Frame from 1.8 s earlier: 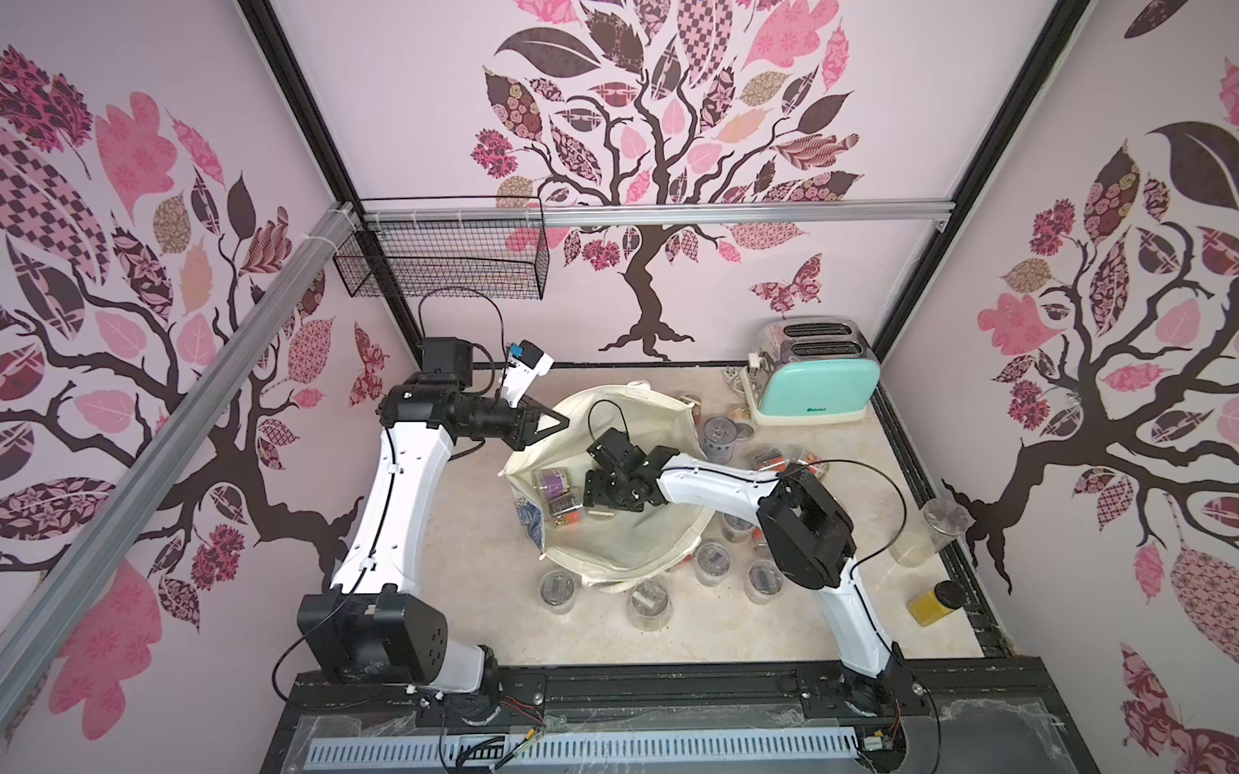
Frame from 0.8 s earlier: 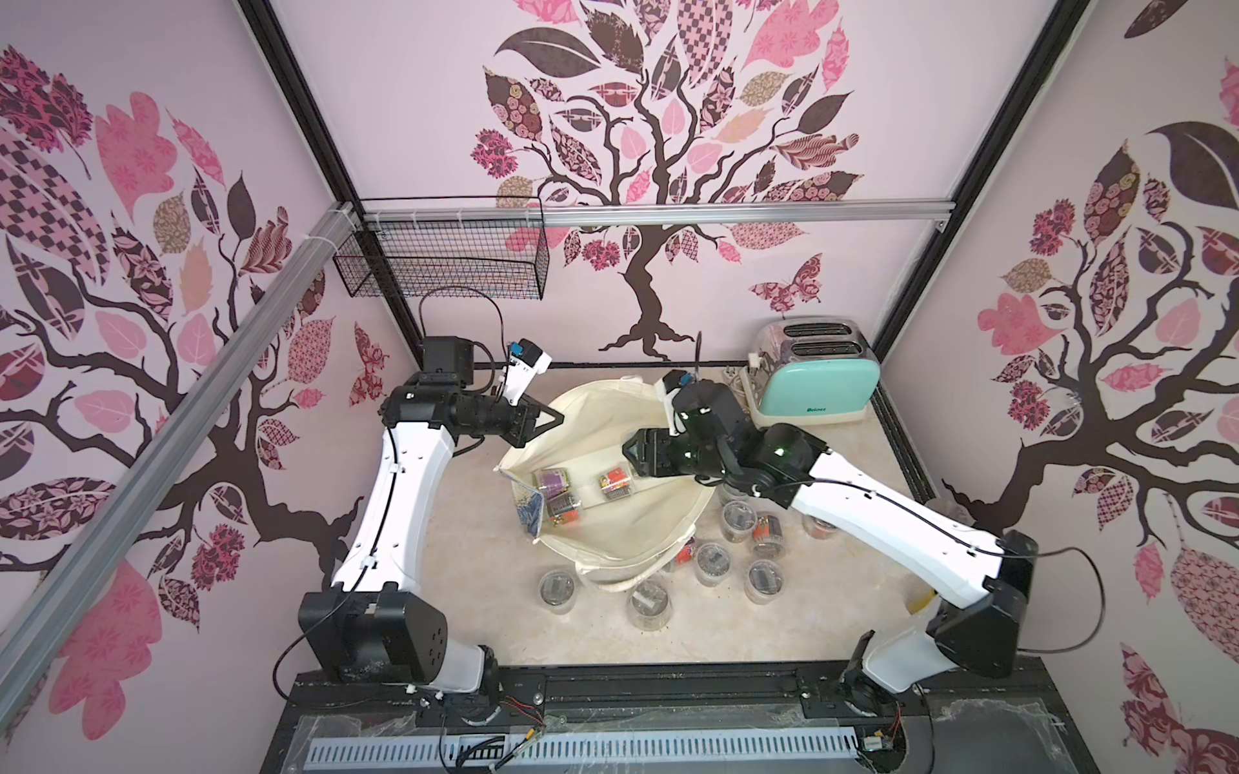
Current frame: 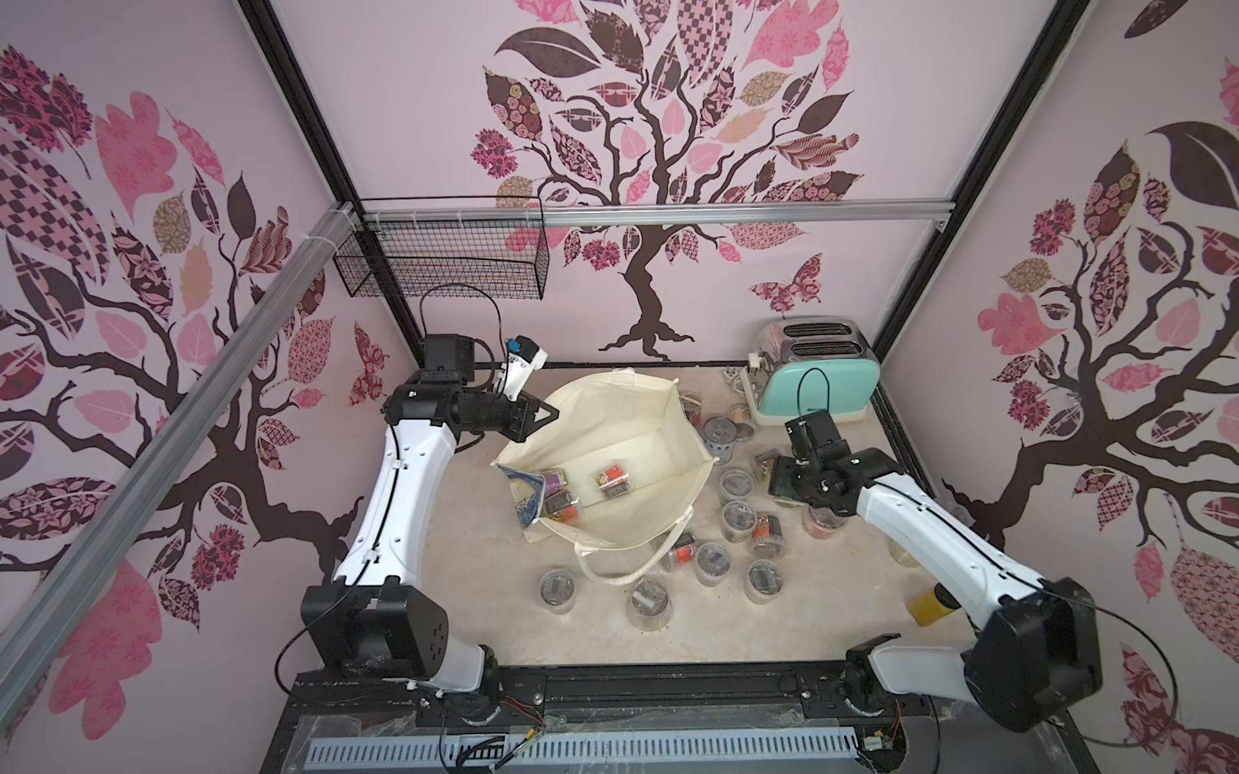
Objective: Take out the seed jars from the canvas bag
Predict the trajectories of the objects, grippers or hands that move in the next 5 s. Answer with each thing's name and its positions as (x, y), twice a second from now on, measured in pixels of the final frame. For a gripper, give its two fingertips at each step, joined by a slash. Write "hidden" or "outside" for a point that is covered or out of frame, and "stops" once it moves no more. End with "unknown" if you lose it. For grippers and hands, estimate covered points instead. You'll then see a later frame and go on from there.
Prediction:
robot's right gripper: (774, 479)/(808, 486) (767, 495)/(803, 498) (762, 467)/(803, 472) (677, 417)/(720, 401) (608, 504)/(646, 477) (596, 502)/(637, 479) (585, 492)/(623, 470) (594, 486)/(621, 473) (627, 442)/(658, 430) (754, 476)/(789, 477) (778, 532)/(812, 547)

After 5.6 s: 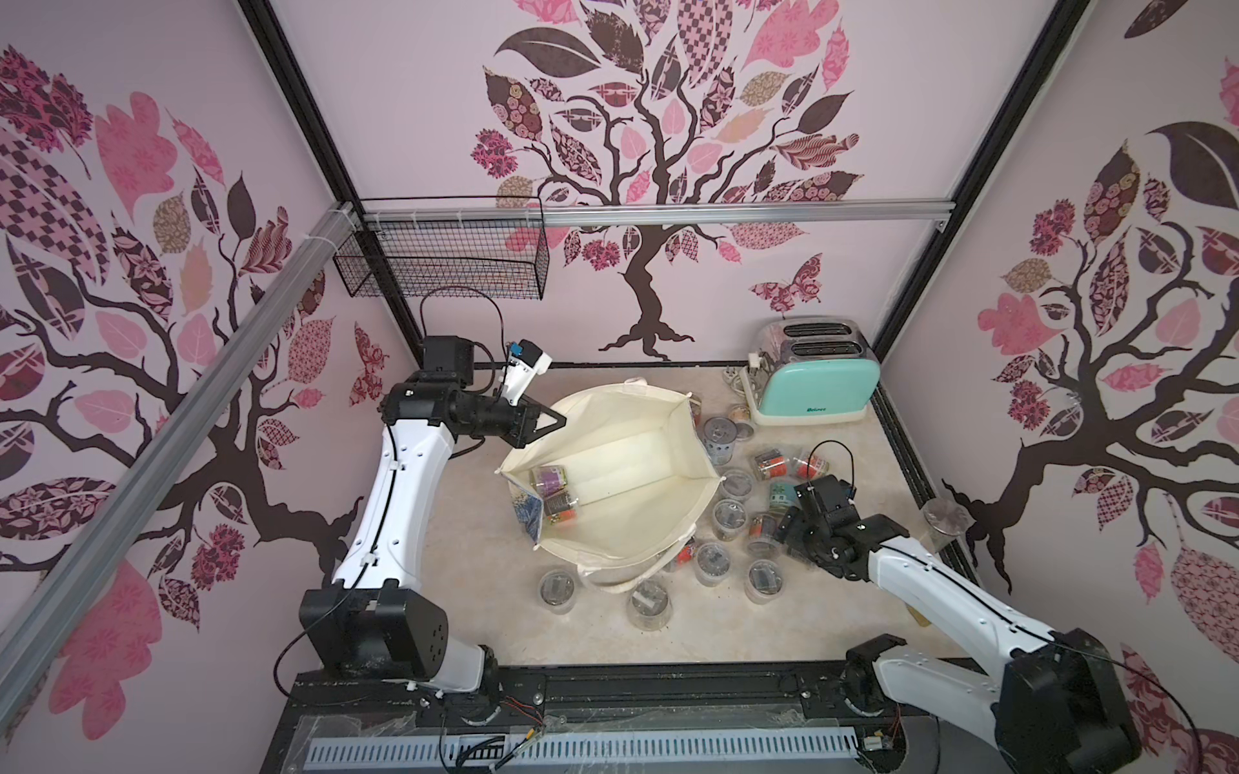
cream canvas bag: (610, 484) (608, 485) (606, 486) (601, 486) (598, 486) (605, 485) (606, 485) (605, 485) (604, 482) (606, 458) (602, 443)
seed jar with orange-red label: (560, 507) (560, 507) (560, 507) (554, 491) (551, 478) (561, 488) hidden hidden (591, 461) hidden hidden
robot's left gripper: (560, 420)/(563, 421) (560, 422)/(563, 424) (559, 421)/(562, 423) (560, 401)/(563, 403) (567, 399)/(569, 401) (570, 407)/(572, 409) (570, 406)/(572, 408) (570, 412)/(571, 414) (569, 404)/(571, 406) (551, 404)/(554, 405) (540, 398)/(544, 399)
robot's right gripper: (783, 529)/(821, 552) (748, 430)/(785, 440) (615, 496)/(645, 468) (569, 537)/(595, 505) (554, 502)/(590, 477) (551, 496)/(589, 482) (548, 490)/(588, 477) (574, 488)/(610, 479) (593, 469)/(630, 460) (705, 445)/(747, 442) (728, 474)/(770, 479)

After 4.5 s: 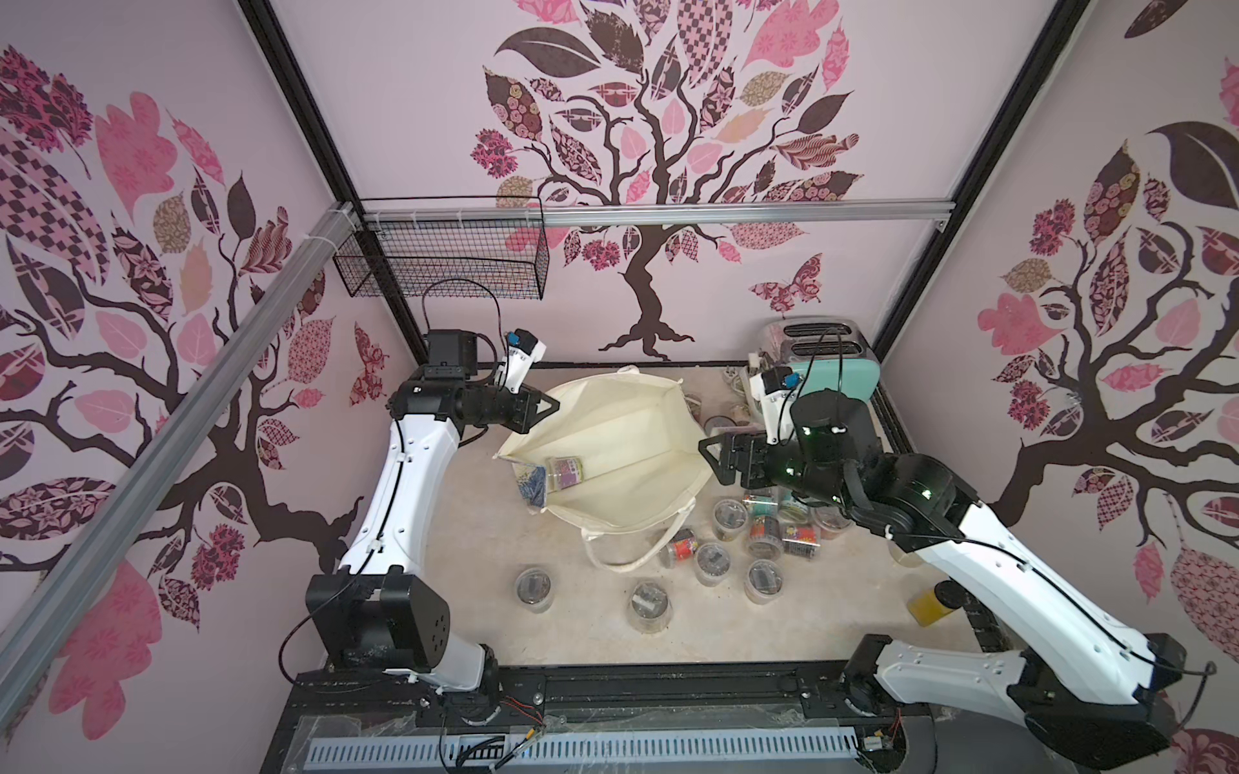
robot's right gripper: (701, 445)/(742, 441) (730, 476)/(773, 480) (708, 460)/(746, 462) (700, 466)/(736, 467) (702, 457)/(745, 457) (680, 402)/(723, 387) (589, 461)/(625, 439) (544, 493)/(581, 472) (535, 497)/(570, 470) (512, 482)/(549, 461) (523, 473)/(564, 461)

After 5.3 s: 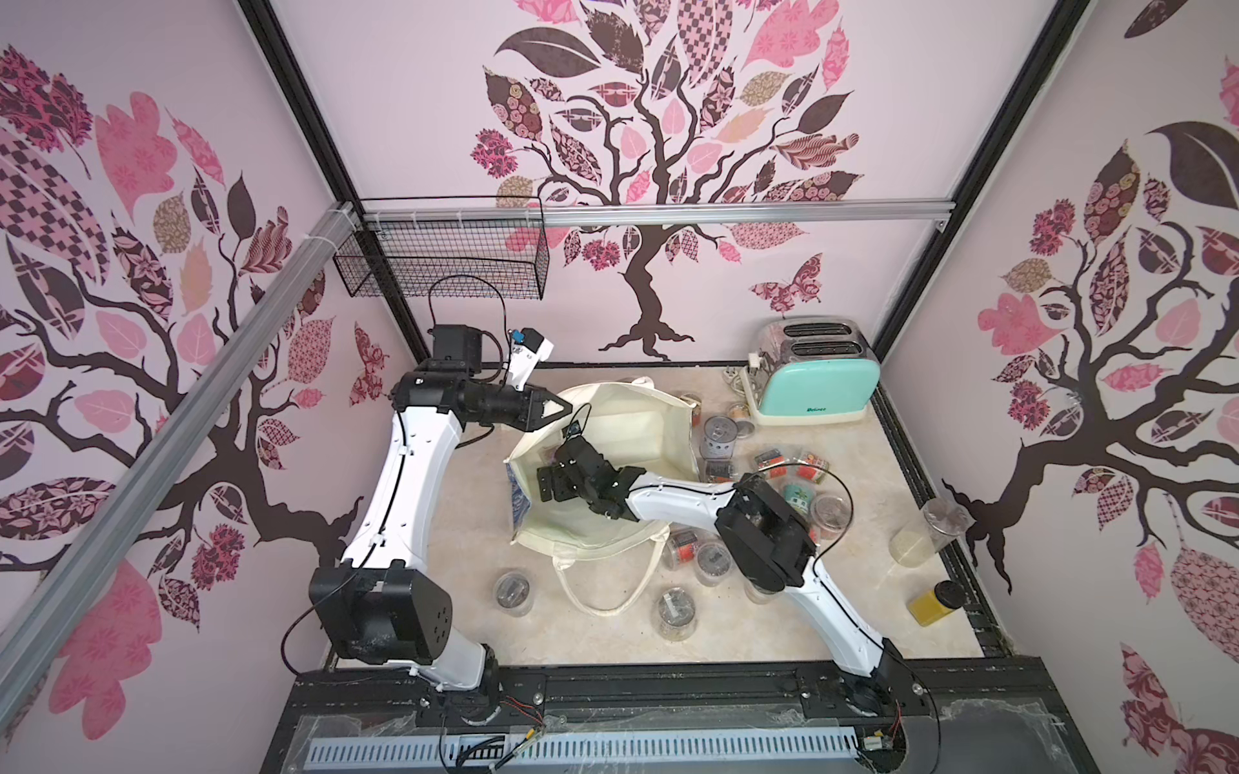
cream canvas bag: (602, 476) (600, 476) (598, 471) (602, 472) (602, 472) (595, 455) (589, 423) (580, 405) stops
seed jar with purple label: hidden (563, 457) hidden hidden (575, 466) (597, 463) (647, 469) (686, 500) hidden hidden (672, 484)
robot's left gripper: (566, 408)/(569, 409) (566, 409)/(569, 410) (565, 406)/(567, 407) (565, 408)/(568, 409) (566, 409)/(568, 410) (563, 396)/(565, 396) (544, 371)/(553, 373) (499, 340)/(533, 348) (447, 355)/(492, 360) (446, 462)/(486, 454) (481, 496)/(516, 496)
robot's right gripper: (538, 475)/(579, 464) (550, 476)/(592, 466) (540, 456)/(581, 452) (550, 458)/(584, 454) (564, 471)/(591, 465) (583, 466)/(612, 459) (636, 477)/(666, 469) (678, 510)/(709, 502) (659, 505)/(689, 498) (661, 504)/(693, 496) (677, 478)/(721, 468)

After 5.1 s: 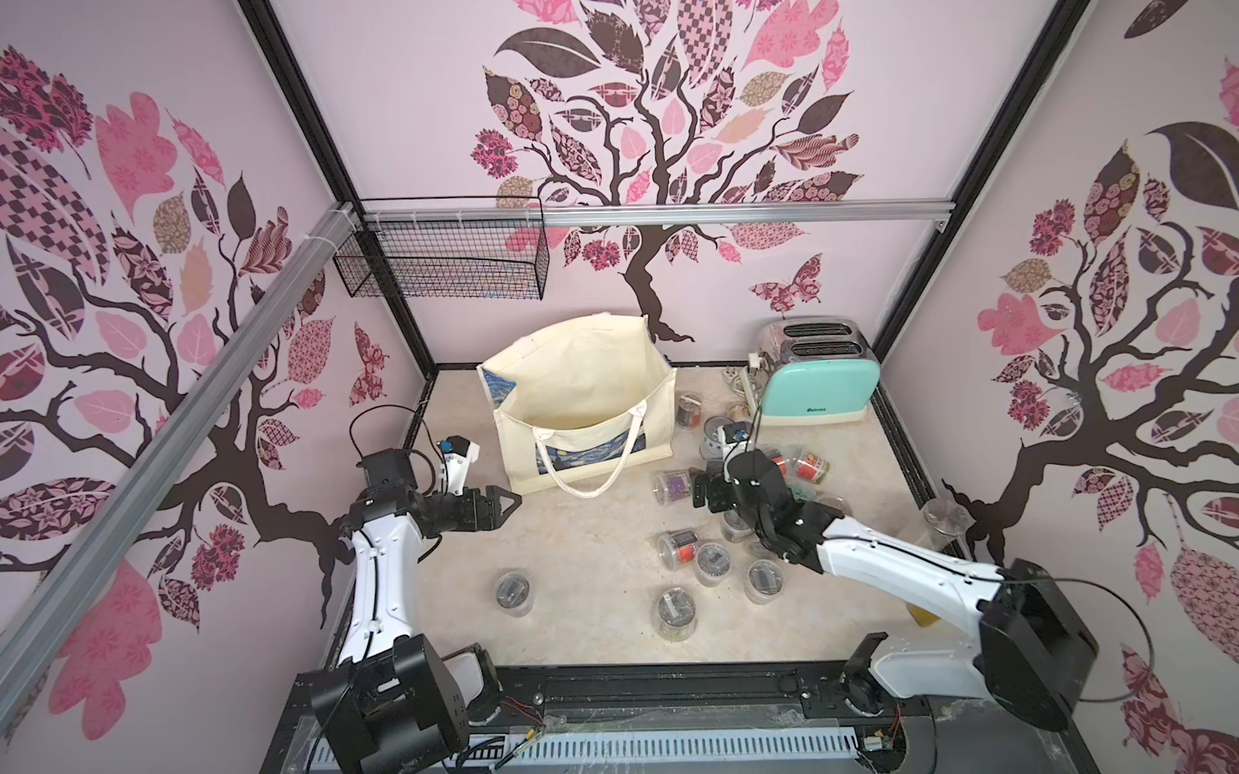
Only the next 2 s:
robot's left gripper: (487, 500)/(520, 500) (490, 491)/(530, 488) (484, 478)/(527, 480) (489, 471)/(534, 471) (479, 470)/(526, 466)
robot's right gripper: (690, 471)/(737, 461) (775, 467)/(826, 467) (776, 481)/(826, 480) (784, 475)/(831, 474) (786, 462)/(834, 464)

